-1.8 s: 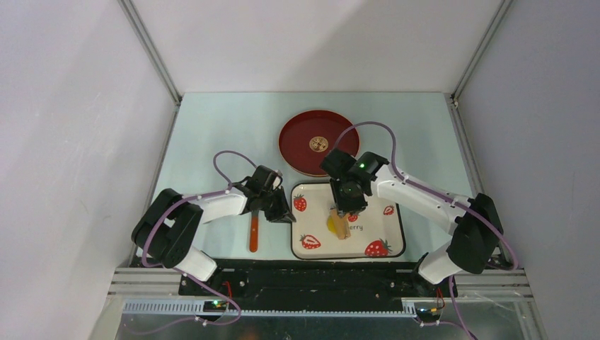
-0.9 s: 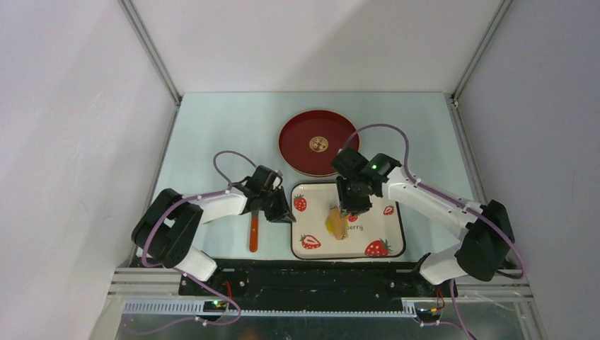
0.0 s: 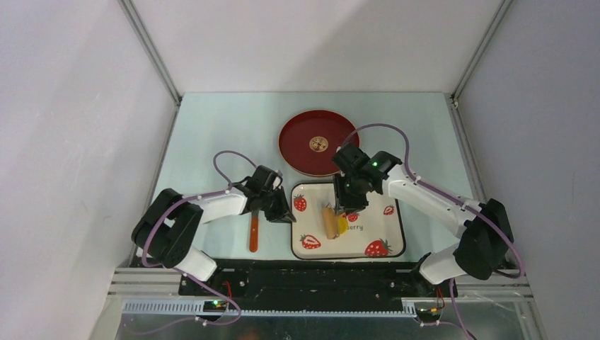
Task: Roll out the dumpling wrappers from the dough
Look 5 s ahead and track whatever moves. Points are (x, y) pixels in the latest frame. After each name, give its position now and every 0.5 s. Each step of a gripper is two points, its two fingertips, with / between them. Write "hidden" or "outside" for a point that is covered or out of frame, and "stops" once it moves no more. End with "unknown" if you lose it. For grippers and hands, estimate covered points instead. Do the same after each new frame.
wooden dough roller: (335, 220) (328, 221) (327, 205) (329, 210) (331, 216) (332, 218) (336, 212) (345, 214) (341, 218) stops
robot's right gripper: (338, 213)/(346, 213) (331, 215)/(338, 214) (334, 200)/(341, 200) (342, 205)/(350, 206) (341, 210)/(349, 211) (339, 213)/(346, 213) (346, 204)/(353, 205) (352, 206)/(360, 205) (343, 212)/(351, 210) (342, 213)/(349, 211) (342, 218)/(350, 216)

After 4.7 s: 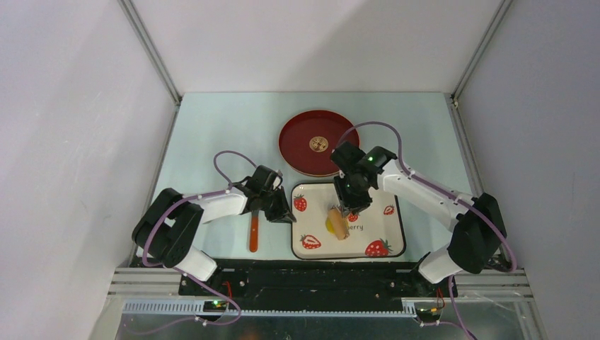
wooden dough roller: (341, 221) (340, 222) (340, 222) (337, 223) (330, 220) (337, 215) (343, 217) (343, 219) (346, 219) (348, 219) (359, 220)
robot's right gripper: (344, 216)/(352, 214) (340, 219)/(348, 216) (336, 220)/(344, 217) (332, 223)/(339, 219) (332, 219)/(340, 216) (340, 205)/(348, 204) (344, 215)/(352, 214) (351, 214)/(359, 214) (353, 215)/(361, 215) (357, 215)/(365, 216) (360, 214)/(368, 216)

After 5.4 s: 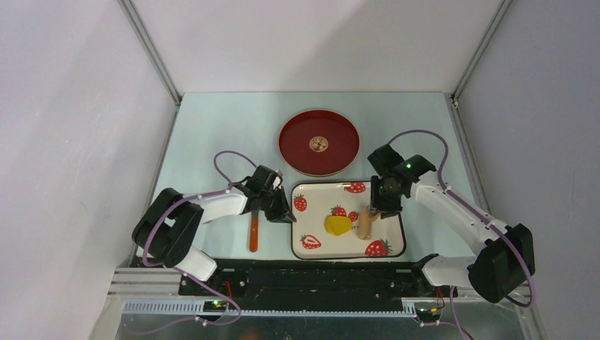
wooden dough roller: (369, 221) (350, 213) (337, 210) (334, 215) (331, 217) (326, 218) (324, 209) (338, 200) (340, 216) stops
robot's right gripper: (372, 215)/(381, 216) (365, 203)/(374, 203) (340, 206)/(348, 204) (338, 208)/(345, 207) (336, 211)/(343, 210) (333, 215)/(340, 214) (331, 202)/(337, 199) (350, 198)/(353, 190) (347, 213)/(347, 205) (345, 215)/(345, 207) (344, 219)/(343, 210)

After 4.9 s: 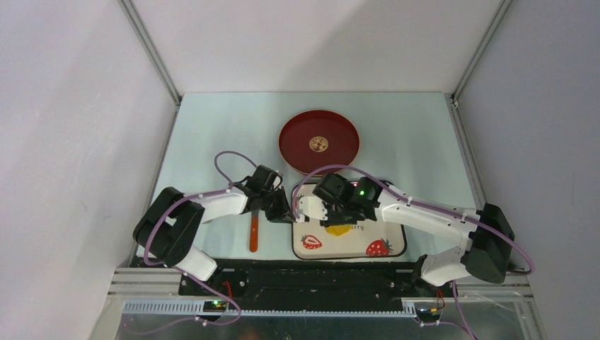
robot's right gripper: (344, 218)/(343, 210) (342, 223)/(342, 215) (338, 216)/(339, 207) (343, 227)/(344, 219) (343, 224)/(345, 216) (340, 222)/(342, 214) (341, 226)/(341, 218) (339, 227)/(340, 219) (339, 230)/(339, 221) (337, 230)/(337, 221) (339, 210)/(342, 202)

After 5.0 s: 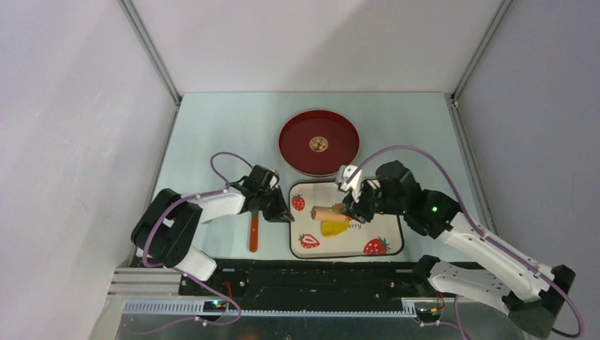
wooden dough roller: (334, 212) (337, 218) (334, 210) (334, 216) (335, 218) (338, 213) (335, 221) (331, 219) (329, 222) (333, 229) (335, 204)
robot's right gripper: (339, 211)/(342, 203) (340, 215)/(342, 207) (334, 207)/(336, 199) (333, 214)/(334, 206) (334, 218)/(335, 210) (338, 209)/(340, 202) (334, 214)/(337, 206) (330, 216)/(332, 208) (330, 221)/(332, 213) (335, 232)/(336, 224) (338, 202)/(341, 194)

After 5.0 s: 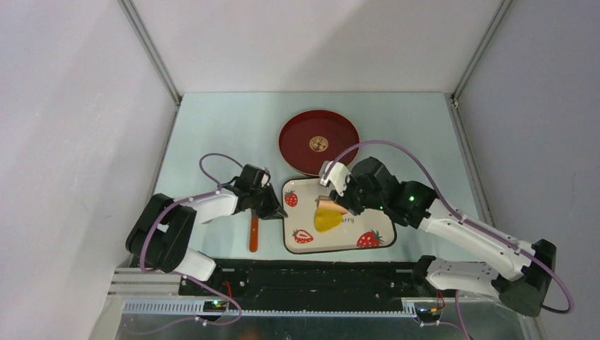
wooden dough roller: (335, 204) (330, 206) (326, 208) (329, 206) (327, 208) (325, 209) (323, 211) (328, 204) (338, 208) (339, 212) (339, 216)
robot's right gripper: (338, 202)/(341, 194) (328, 207)/(331, 200) (325, 207)/(327, 199) (329, 201)/(331, 194) (326, 209)/(328, 201) (323, 212)/(325, 204) (316, 206)/(319, 198) (323, 196)/(325, 189) (333, 199)/(336, 192) (332, 206)/(335, 199) (335, 212)/(338, 205)

